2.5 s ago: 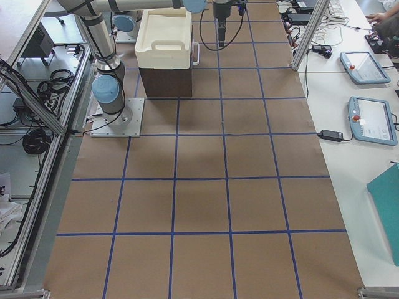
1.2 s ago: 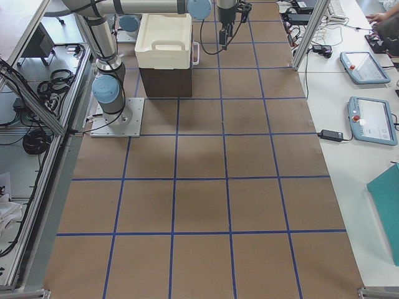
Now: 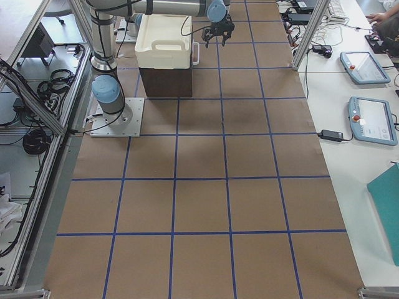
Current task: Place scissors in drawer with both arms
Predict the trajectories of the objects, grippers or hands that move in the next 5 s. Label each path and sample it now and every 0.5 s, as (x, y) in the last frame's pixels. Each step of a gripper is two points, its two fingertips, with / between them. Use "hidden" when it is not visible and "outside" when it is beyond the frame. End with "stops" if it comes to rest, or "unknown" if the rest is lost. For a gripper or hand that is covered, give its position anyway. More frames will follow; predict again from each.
robot's left gripper: outside/(201, 5) (202, 2)/(204, 9) (197, 6)/(199, 13) (195, 7)/(197, 13) (196, 7)/(197, 13) (196, 9)/(197, 12) stops
robot's right gripper: (222, 46)/(207, 48) (218, 49)/(203, 49) (214, 52)/(199, 49) (212, 54)/(198, 51) (212, 55)/(198, 52) (211, 56)/(197, 52) (210, 57)/(196, 53) (210, 58)/(196, 54) (210, 59)/(196, 55) (210, 60)/(196, 56) (213, 60)/(199, 57)

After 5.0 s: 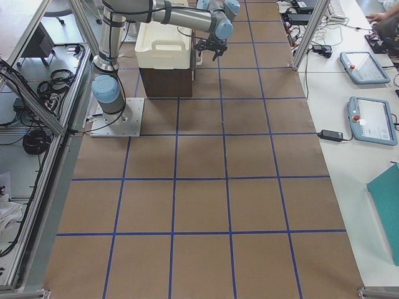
wooden drawer with white handle: (180, 56) (185, 56) (190, 56) (194, 57) (197, 57) (200, 57) (202, 57) (205, 57) (207, 57) stops
robot's left gripper: (198, 9)/(199, 12) (200, 9)/(200, 12) (200, 8)/(200, 12) (200, 9)/(200, 11) (202, 7)/(202, 9) outside outside outside outside outside outside
robot's right gripper: (212, 60)/(199, 57) (218, 59)/(204, 57) (222, 58)/(209, 58) (227, 57)/(214, 57) (230, 56)/(216, 57) (233, 56)/(219, 58) (235, 57)/(222, 59) (238, 56)/(224, 58) (240, 55)/(226, 58) (241, 58)/(228, 60) (241, 53)/(228, 56)

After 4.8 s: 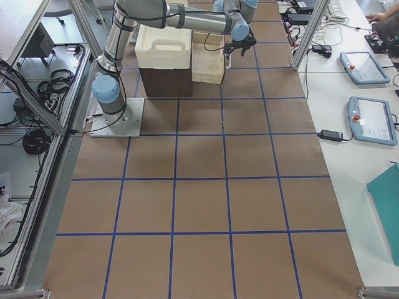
orange-handled scissors: hidden hidden hidden hidden hidden hidden hidden (208, 40) (208, 44) (207, 49) (206, 55)
robot's left gripper: outside outside outside outside outside (219, 8)/(214, 8) (217, 28)/(212, 28) (210, 43)/(206, 43) (210, 48)/(206, 48) (215, 47)/(201, 46) (223, 33)/(207, 34)
robot's right gripper: (241, 56)/(228, 59) (240, 44)/(227, 48) (244, 39)/(235, 48) (242, 39)/(237, 50) (238, 41)/(237, 52) (239, 45)/(239, 57) (239, 45)/(239, 57) (239, 46)/(239, 58) stops

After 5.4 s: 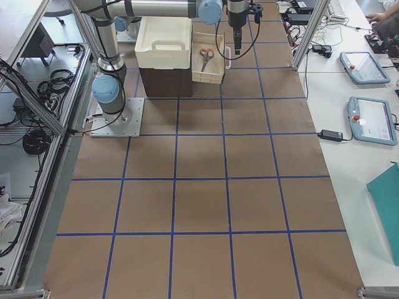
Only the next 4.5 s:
robot's left gripper: (227, 16)/(214, 21) outside/(213, 1) outside outside outside outside stops
robot's right gripper: (237, 42)/(238, 54) (232, 37)/(234, 49) (231, 38)/(232, 49) (230, 39)/(231, 50) (230, 39)/(231, 51) (228, 39)/(230, 50) (225, 37)/(227, 48) stops

